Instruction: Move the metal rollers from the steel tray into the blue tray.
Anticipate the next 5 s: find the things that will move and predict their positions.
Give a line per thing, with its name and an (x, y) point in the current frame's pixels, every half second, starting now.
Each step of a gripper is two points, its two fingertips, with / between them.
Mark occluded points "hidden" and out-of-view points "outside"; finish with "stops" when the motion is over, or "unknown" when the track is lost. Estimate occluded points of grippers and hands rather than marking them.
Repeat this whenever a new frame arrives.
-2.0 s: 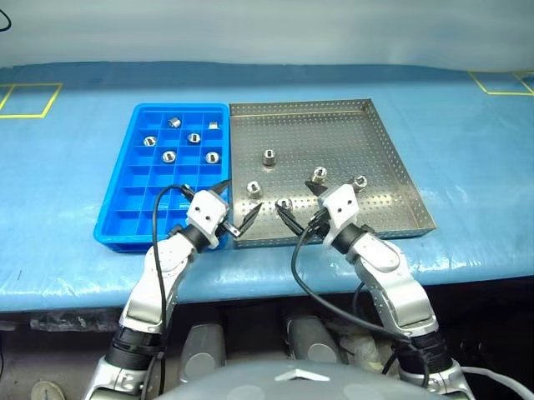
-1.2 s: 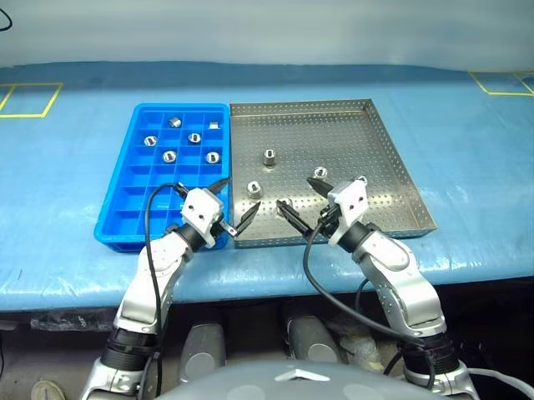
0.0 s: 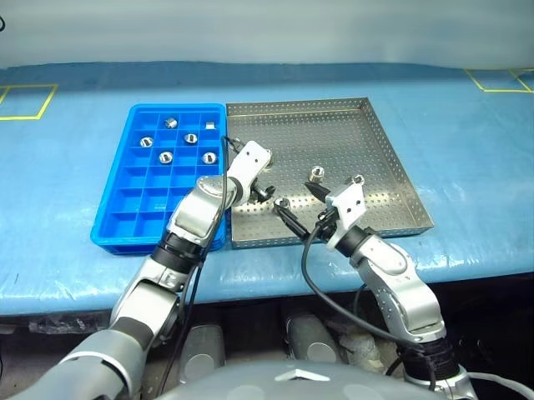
metal roller: hidden hidden hidden hidden hidden hidden hidden hidden (155, 168) (137, 176) (109, 190)
metal roller: (281, 206) (277, 206) (276, 206) (275, 206) (277, 206) (288, 207) hidden hidden (296, 210) (282, 207) (263, 207)
metal roller: hidden hidden hidden hidden hidden (345, 215) (357, 221) (355, 221) (353, 219) (339, 213) (317, 206)
metal roller: (267, 157) hidden (259, 157) (259, 157) (261, 157) (274, 157) (289, 159) (287, 159) (285, 158) (267, 158) (243, 158)
metal roller: (316, 174) (311, 173) (310, 173) (310, 173) (311, 173) (324, 176) (338, 181) (336, 180) (334, 179) (317, 175) (294, 171)
metal roller: (355, 182) (350, 180) (349, 180) (348, 180) (350, 180) (362, 186) (377, 193) (375, 193) (373, 191) (355, 184) (331, 175)
left gripper: (247, 169)/(275, 188) (242, 180)/(266, 198) (239, 184)/(258, 200) (245, 188)/(260, 198) (227, 167)/(242, 170) (157, 155)/(174, 153) (147, 161)/(162, 159) (150, 160)/(165, 157) (171, 138)/(216, 139) (242, 156)/(280, 173) (254, 188)/(286, 205)
right gripper: (275, 205)/(305, 182) (276, 206)/(305, 182) (276, 205)/(306, 182) (277, 208)/(305, 183) (276, 208)/(305, 185) (264, 208)/(291, 183) (242, 218)/(266, 191) (244, 219)/(269, 193) (249, 214)/(275, 189) (275, 213)/(304, 192) (290, 220)/(321, 202)

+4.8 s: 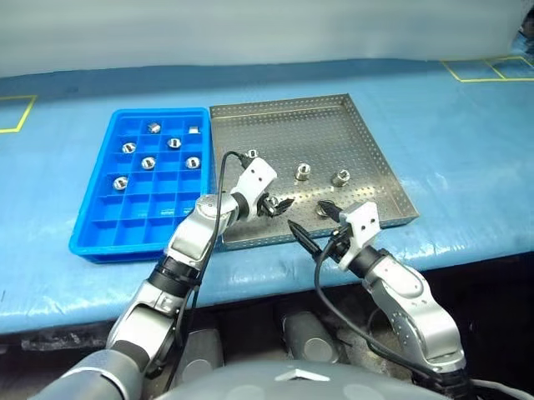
metal roller: (120, 183) (92, 200) (112, 188) (137, 175) (164, 165) hidden (133, 177) (121, 183) (84, 207) (55, 227) (55, 227)
metal roller: (270, 205) (253, 210) hidden hidden hidden (141, 213) (123, 222) (104, 235) (75, 262) (50, 286) (51, 286)
metal roller: (325, 208) (305, 202) hidden hidden (359, 223) (358, 222) (344, 215) (327, 208) hidden hidden (278, 198)
metal roller: (252, 157) (229, 159) (246, 158) (268, 158) (290, 159) (289, 159) (274, 158) (254, 157) (223, 161) (197, 165) (198, 165)
metal roller: (303, 172) (279, 169) (296, 171) (318, 175) (340, 182) (339, 181) (323, 177) (304, 172) (274, 170) (250, 168) (250, 168)
metal roller: (340, 177) (316, 172) (334, 177) (357, 184) (380, 194) (378, 194) (363, 186) (342, 178) hidden hidden (287, 166)
left gripper: (260, 182)/(295, 199) (244, 198)/(274, 213) (200, 172)/(222, 179) (154, 164)/(169, 162) (130, 192)/(146, 188) (152, 163)/(191, 158) (217, 159)/(254, 170) (277, 175)/(307, 197) (296, 178)/(326, 200) (290, 176)/(319, 194) (273, 182)/(297, 195)
right gripper: (288, 220)/(318, 202) (293, 221)/(325, 203) (280, 217)/(309, 198) (265, 215)/(291, 193) (248, 231)/(269, 204) (254, 224)/(277, 199) (284, 202)/(313, 185) (309, 195)/(342, 184) (323, 203)/(360, 195) (332, 207)/(370, 199) (329, 205)/(366, 196)

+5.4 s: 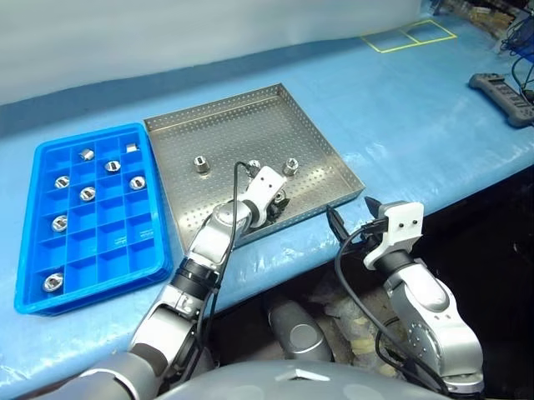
metal roller: (59, 223) (87, 205) (136, 176) (152, 169) (151, 170) (155, 168) (162, 165) (164, 164) (164, 164) (174, 161) (184, 157)
metal roller: (53, 283) (76, 260) (119, 224) (134, 215) (132, 216) (136, 213) (142, 209) (143, 209) (143, 209) (153, 204) (162, 199)
metal roller: (278, 197) (245, 184) (206, 168) hidden hidden hidden hidden (172, 192) (172, 192) (181, 189) (190, 186)
metal roller: (201, 164) (225, 161) (267, 158) (282, 158) (280, 157) (285, 158) (290, 158) hidden (279, 141) (243, 146) (228, 157)
metal roller: (254, 168) (277, 170) (318, 175) (331, 178) (330, 178) hidden (341, 181) (343, 182) (344, 182) (353, 185) (362, 189)
metal roller: (290, 167) (314, 172) (357, 184) (371, 190) (370, 189) (374, 191) (381, 195) (383, 195) (383, 196) (393, 201) (402, 206)
left gripper: (270, 190)/(289, 200) (239, 179)/(257, 185) (187, 169)/(203, 168) (165, 174)/(188, 172) (155, 175)/(197, 172) (178, 171)/(221, 173) (194, 173)/(233, 181) (204, 177)/(241, 187) (201, 178)/(240, 188) (185, 189)/(226, 195) (177, 194)/(219, 198)
right gripper: (327, 206)/(365, 197) (303, 203)/(337, 191) (274, 206)/(302, 189) (267, 209)/(294, 192) (268, 207)/(295, 189) (263, 158)/(296, 147) (272, 143)/(306, 138) (279, 152)/(304, 149) (270, 143)/(287, 136) (235, 150)/(251, 140) (219, 163)/(235, 151)

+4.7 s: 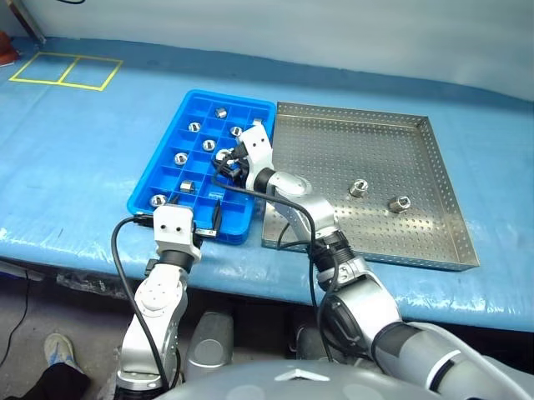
metal roller: (180, 158) (186, 157) (188, 157) (182, 159) (154, 168) (150, 169) (151, 168) (154, 168) (170, 163) (210, 152) (246, 148)
metal roller: (159, 201) (164, 198) (165, 198) hidden (134, 214) (131, 216) (132, 215) (134, 214) (148, 207) (185, 191) (214, 186)
metal roller: (187, 187) (192, 185) (194, 185) (188, 186) (163, 196) (160, 197) (161, 197) (162, 197) hidden (206, 181) hidden
metal roller: (224, 157) (230, 157) hidden (225, 168) (200, 172) (197, 173) (198, 173) (200, 172) (207, 170) hidden (284, 166)
metal roller: (359, 188) (364, 190) (365, 191) (367, 192) hidden (331, 177) (332, 177) hidden (260, 160) (217, 183) (232, 186)
metal roller: (399, 204) (405, 208) (406, 208) (402, 205) (375, 190) (372, 188) (373, 189) (375, 190) (389, 199) (430, 225) (468, 256)
left gripper: (177, 196)/(219, 199) (177, 193)/(219, 198) (178, 193)/(220, 196) (203, 172)/(241, 182) (232, 164)/(270, 177) (232, 165)/(269, 178) (229, 169)/(266, 182) (221, 173)/(258, 183) (184, 186)/(223, 192) (157, 210)/(200, 209) (158, 202)/(202, 203)
right gripper: (216, 162)/(232, 150) (221, 163)/(237, 152) (218, 161)/(242, 143) (246, 146)/(275, 137) (298, 157)/(330, 154) (314, 164)/(347, 162) (319, 168)/(346, 169) (309, 171)/(327, 167) (250, 162)/(267, 152) (209, 189)/(225, 175) (223, 194)/(241, 178)

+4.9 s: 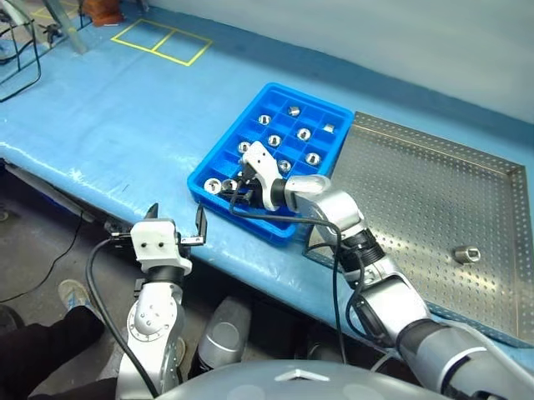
metal roller: (244, 148) (254, 148) (262, 148) (255, 148) (203, 157) (145, 175) (116, 188) (116, 188) (116, 188) (116, 187) (151, 172)
metal roller: (213, 186) (221, 184) (227, 183) (221, 184) (176, 201) (125, 226) (99, 242) (99, 242) (99, 242) (99, 242) (129, 222)
metal roller: hidden hidden (259, 175) (253, 176) (206, 185) (155, 202) (130, 215) (130, 215) (130, 215) (130, 215) (161, 200)
metal roller: (284, 166) hidden hidden hidden (216, 170) (191, 177) (165, 184) (165, 184) (165, 184) (165, 184) (197, 175)
metal roller: (229, 186) (242, 185) (257, 186) hidden hidden hidden (157, 233) (157, 234) (157, 234) (157, 234) (184, 222)
metal roller: (466, 254) (476, 264) (483, 271) (476, 265) hidden hidden hidden hidden (336, 174) (327, 163) (270, 155)
left gripper: (157, 202)/(201, 203) (162, 198)/(206, 200) (168, 195)/(211, 197) (179, 189)/(220, 194) (213, 173)/(250, 185) (240, 166)/(274, 184) (247, 167)/(281, 187) (246, 169)/(279, 188) (244, 171)/(277, 189) (237, 170)/(271, 187) (197, 180)/(235, 190)
right gripper: (220, 194)/(239, 178) (234, 193)/(252, 177) (250, 194)/(267, 178) (255, 198)/(273, 176) (287, 178)/(314, 162) (325, 161)/(357, 157) (339, 157)/(370, 160) (333, 161)/(360, 165) (327, 164)/(349, 169) (318, 160)/(337, 159) (260, 157)/(279, 149)

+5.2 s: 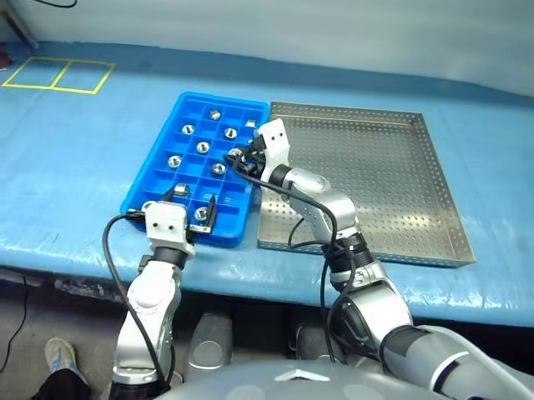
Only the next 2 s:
metal roller: (174, 162) (182, 159) (182, 159) (158, 167) (141, 174)
metal roller: (149, 208) hidden hidden (133, 216) (123, 222)
metal roller: (181, 190) (188, 188) (188, 188) (167, 196) (153, 203)
metal roller: (219, 168) (225, 168) (226, 168) (204, 171) (188, 176)
metal roller: (202, 214) (208, 214) (213, 214) hidden hidden
metal roller: (236, 155) (239, 175) (239, 188) hidden hidden
left gripper: (174, 187)/(214, 194) (174, 184)/(215, 191) (180, 179)/(221, 187) (207, 167)/(245, 180) (220, 162)/(255, 181)
right gripper: (225, 157)/(244, 148) (229, 180)/(247, 167) (236, 192)/(258, 172) (272, 182)/(299, 165) (289, 179)/(320, 162)

